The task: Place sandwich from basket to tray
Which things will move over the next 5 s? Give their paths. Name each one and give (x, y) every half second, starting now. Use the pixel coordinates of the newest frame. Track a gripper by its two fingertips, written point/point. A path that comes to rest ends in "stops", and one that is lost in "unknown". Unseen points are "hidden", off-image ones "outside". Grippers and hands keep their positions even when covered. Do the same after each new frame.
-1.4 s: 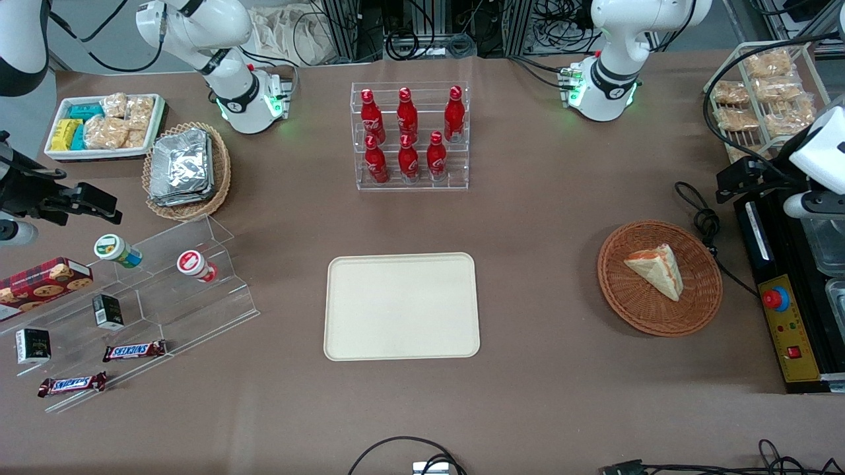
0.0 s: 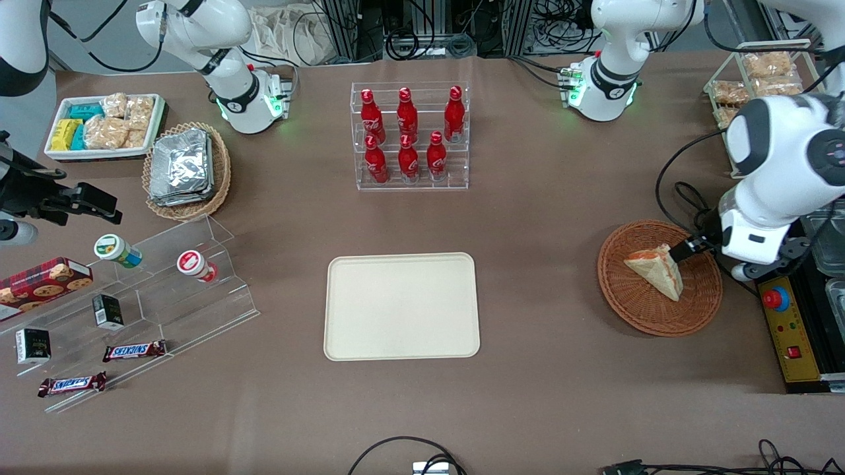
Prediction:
wrapped triangular sandwich: (657, 270) (657, 270) (657, 270) (657, 270) (657, 270) (660, 274) (666, 277) (661, 283) (632, 286) (573, 298) (514, 309)
gripper: (675, 257)/(711, 239) (666, 260)/(696, 240) (654, 269)/(680, 247) (647, 272)/(672, 251) (644, 273)/(663, 257) (651, 270)/(659, 265) (665, 265)/(673, 263) (657, 267)/(666, 268) (631, 266)/(641, 267) (559, 274)/(569, 275) (490, 284)/(498, 284)

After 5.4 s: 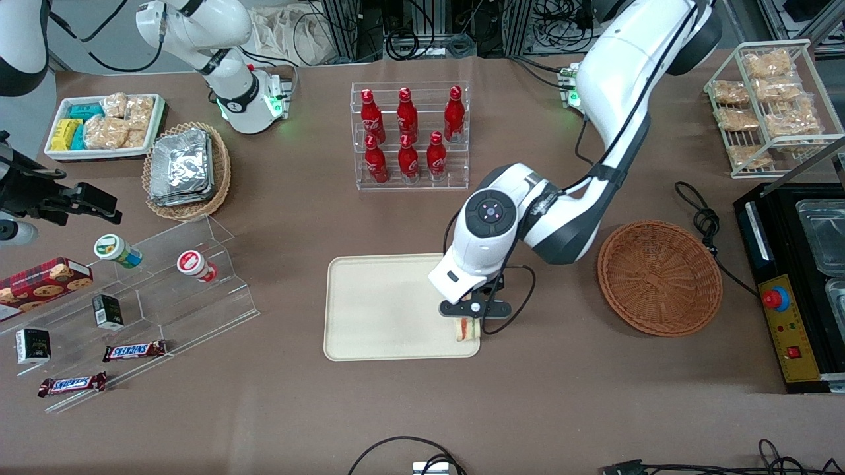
wrapped triangular sandwich: (465, 319) (452, 308) (446, 301) stops
gripper: (461, 295)/(469, 295) (441, 286)/(449, 287) (442, 288)/(451, 289) (439, 287)/(454, 288) (428, 291)/(463, 289) (452, 304)/(492, 297) (518, 309)/(562, 293) (593, 308)/(642, 290) (642, 297)/(693, 278) (682, 292)/(733, 271) (728, 255)/(783, 240)

